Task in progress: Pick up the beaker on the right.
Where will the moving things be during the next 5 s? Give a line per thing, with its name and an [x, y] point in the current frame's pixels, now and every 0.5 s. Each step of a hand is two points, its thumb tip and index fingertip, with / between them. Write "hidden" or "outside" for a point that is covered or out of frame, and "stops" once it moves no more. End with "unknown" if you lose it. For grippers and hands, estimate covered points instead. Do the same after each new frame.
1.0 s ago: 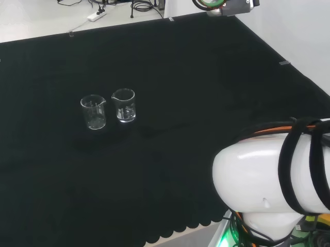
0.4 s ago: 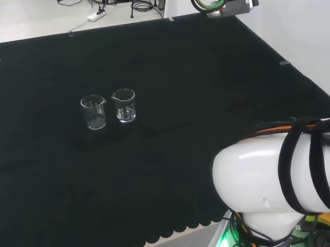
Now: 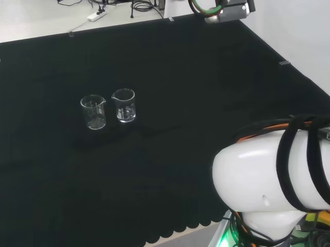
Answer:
white robot hand: outside [161, 5]/[166, 0] [159, 16]/[163, 0] [158, 39]/[162, 15] [157, 55]/[161, 28] [153, 72]/[155, 44] [148, 86]/[148, 59] [144, 94]/[143, 66] [139, 104]/[136, 78] [133, 106]/[130, 79] [127, 109]/[125, 81]

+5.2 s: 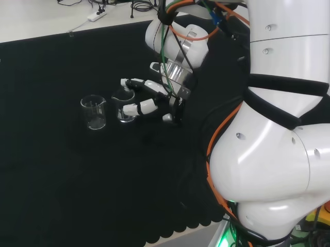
glass beaker with clear liquid: [124, 105] [124, 105] [124, 105] [124, 105] [124, 105] [124, 105] [124, 105] [126, 105] [128, 100] [129, 91] [130, 87]
white robot hand: [124, 110]/[122, 82] [121, 108]/[119, 83] [121, 107]/[118, 83] [120, 107]/[117, 83] [118, 107]/[115, 85] [116, 107]/[114, 86] [115, 108]/[113, 88] [116, 108]/[115, 93] [116, 105]/[117, 89] [116, 97]/[117, 79] [117, 93]/[118, 74]

